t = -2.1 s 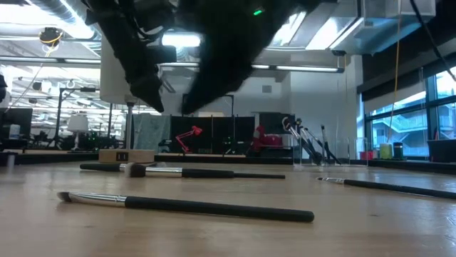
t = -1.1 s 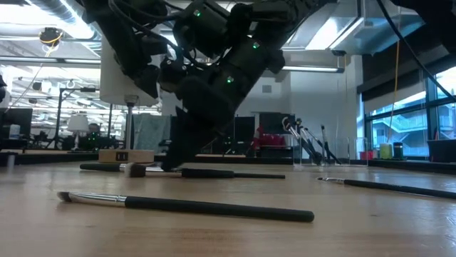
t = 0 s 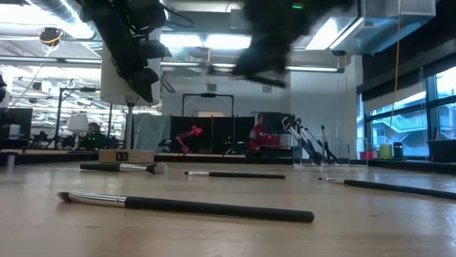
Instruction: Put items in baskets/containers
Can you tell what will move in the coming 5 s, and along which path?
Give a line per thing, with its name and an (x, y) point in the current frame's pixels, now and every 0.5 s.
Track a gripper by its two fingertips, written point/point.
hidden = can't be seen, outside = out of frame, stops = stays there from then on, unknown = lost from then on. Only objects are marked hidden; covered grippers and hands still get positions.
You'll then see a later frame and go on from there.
thick black makeup brush with brown bristles: (246, 76) (324, 85) (346, 97) (350, 106) (346, 115) (346, 128) (347, 141) (347, 146) stops
thick black makeup brush with pale tip: (123, 168) (123, 168) (123, 168) (123, 168) (123, 168) (123, 168) (123, 168) (123, 168) (123, 168) (123, 168) (135, 161)
robot's left gripper: (144, 93)/(150, 101) (158, 90)/(167, 95) (161, 90)/(169, 94) (172, 82)/(180, 86) (180, 74)/(188, 77) (182, 72)/(190, 75) (180, 74)/(188, 78) (170, 98)/(177, 98) (142, 139)/(138, 141) (135, 147)/(125, 147) (123, 171)/(112, 176)
robot's right gripper: (232, 75)/(234, 77) (322, 81)/(325, 81) (340, 92)/(344, 92) (342, 102)/(346, 102) (338, 108)/(341, 108) (332, 113)/(336, 113) (316, 100)/(318, 100) (300, 65)/(300, 67) (278, 23)/(275, 27) (274, 17)/(271, 21) (274, 17)/(271, 22)

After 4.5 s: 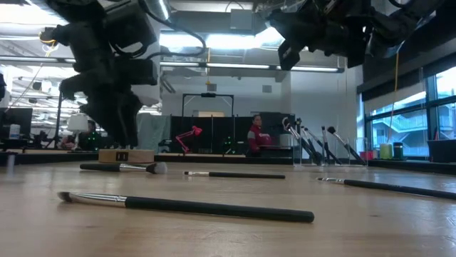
thick black makeup brush with pale tip: (123, 168) (135, 161) (147, 155) (155, 154) (157, 162) (158, 166) (158, 166) (159, 166) (165, 166) (193, 126) (227, 77)
robot's left gripper: (135, 147)/(125, 147) (123, 171)/(112, 176) (128, 170)/(127, 171) (196, 112)/(197, 113) (172, 132)/(172, 132) (163, 136)/(165, 137) (162, 142)/(163, 144) (156, 171)/(155, 175) (161, 169)/(162, 171) (179, 146)/(180, 146) (228, 78)/(230, 76)
robot's right gripper: (274, 17)/(271, 21) (274, 17)/(271, 22) (274, 18)/(271, 22) (258, 33)/(258, 37) (257, 20)/(256, 25) (253, 31)/(253, 36) (254, 28)/(253, 33) (254, 28)/(253, 33) (254, 27)/(254, 32) (268, 77)/(268, 81) (264, 56)/(263, 69)

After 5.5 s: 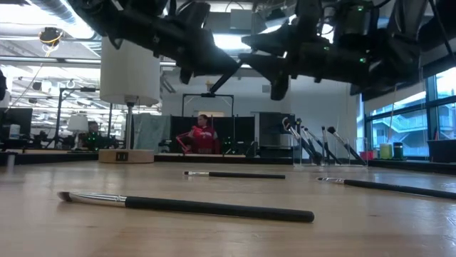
thick black makeup brush with pale tip: (232, 71) (232, 72) (232, 72) (233, 70) (238, 59) (239, 56) (264, 61) (295, 67) (320, 92) (339, 119) (343, 134)
robot's left gripper: (236, 69)/(238, 66) (236, 69)/(238, 66) (233, 75)/(235, 73) (237, 68)/(238, 65) (240, 59)/(241, 56) (240, 59)/(241, 55) (239, 62)/(241, 56) (210, 109)/(215, 107) (213, 107)/(218, 104) (213, 108)/(217, 105) (211, 110)/(215, 108)
robot's right gripper: (241, 42)/(239, 56) (235, 51)/(235, 60) (238, 61)/(240, 72) (239, 49)/(241, 61) (240, 51)/(240, 58) (240, 50)/(240, 55) (240, 50)/(240, 54) (282, 66)/(284, 68) (327, 97)/(330, 96) (335, 119)/(338, 117) (331, 126)/(338, 124)

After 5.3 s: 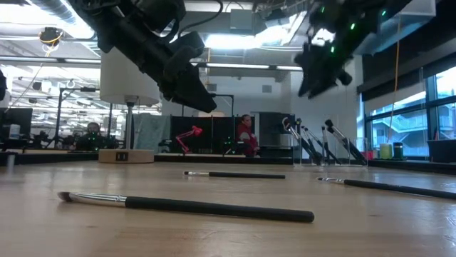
thin black makeup brush with small tip: (234, 175) (234, 175) (234, 175) (234, 175) (234, 175) (234, 175) (234, 175) (234, 175) (235, 175) (242, 180) (259, 192)
robot's left gripper: (210, 111)/(214, 108) (198, 123)/(201, 121) (198, 122)/(200, 121) (200, 135)/(203, 136) (188, 164)/(189, 168) (170, 167)/(171, 171) (156, 164)/(157, 169) (144, 157)/(145, 162) (138, 160)/(138, 166) (139, 161)/(140, 166) (130, 166)/(131, 171)
robot's right gripper: (299, 96)/(308, 98) (269, 75)/(275, 80) (249, 90)/(254, 97) (216, 79)/(219, 88) (229, 119)/(232, 123) (238, 142)/(241, 143) (195, 163)/(198, 162) (202, 167)/(205, 166) (211, 187)/(214, 185) (215, 179)/(216, 179) (254, 103)/(254, 103)

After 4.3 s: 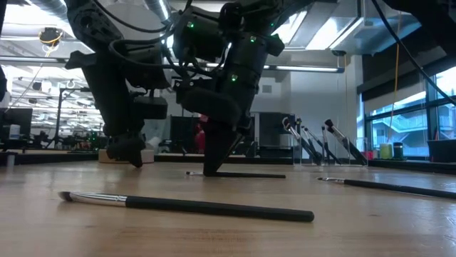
thin black makeup brush with small tip: (236, 175) (252, 187) (269, 200) (282, 211) (287, 217) (284, 217) stops
thin black makeup brush with flat tip: (390, 187) (390, 187) (390, 187) (390, 187) (391, 187) (393, 186) (395, 186) (397, 175) (372, 140) (310, 84) (318, 118)
robot's left gripper: (138, 161)/(139, 166) (132, 165)/(133, 170) (132, 164)/(133, 170) (136, 163)/(137, 168) (144, 160)/(145, 165) (146, 161)/(147, 166) stops
robot's right gripper: (215, 187)/(215, 187) (237, 132)/(237, 132) (270, 128)/(270, 129) (317, 112)/(319, 119) (319, 161)/(321, 163) (338, 175)/(340, 171) (373, 218)/(373, 214) (375, 221)/(374, 220) (325, 126)/(325, 126) (302, 74)/(303, 73) (307, 111)/(308, 110)

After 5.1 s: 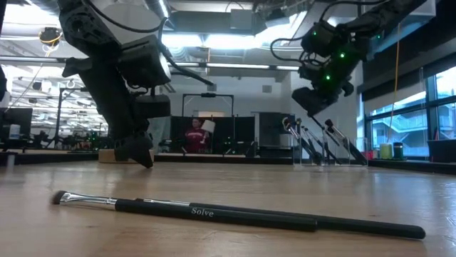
thin black makeup brush with flat tip: (321, 126) (323, 146) stops
robot's left gripper: (147, 163)/(148, 168) (148, 163)/(150, 168) (145, 164)/(147, 169) (145, 163)/(147, 168) (148, 161)/(150, 166) (151, 161)/(152, 166) (151, 162)/(152, 166) (166, 156)/(168, 160) (163, 160)/(165, 165) stops
robot's right gripper: (309, 115)/(310, 115) (306, 112)/(311, 111) (333, 117)/(333, 117) (320, 128)/(320, 128) (316, 119)/(316, 119) (296, 111)/(297, 111) (275, 86)/(275, 87) (213, 133)/(214, 133) (184, 155)/(189, 156) (196, 187)/(206, 187) (180, 191)/(185, 190)

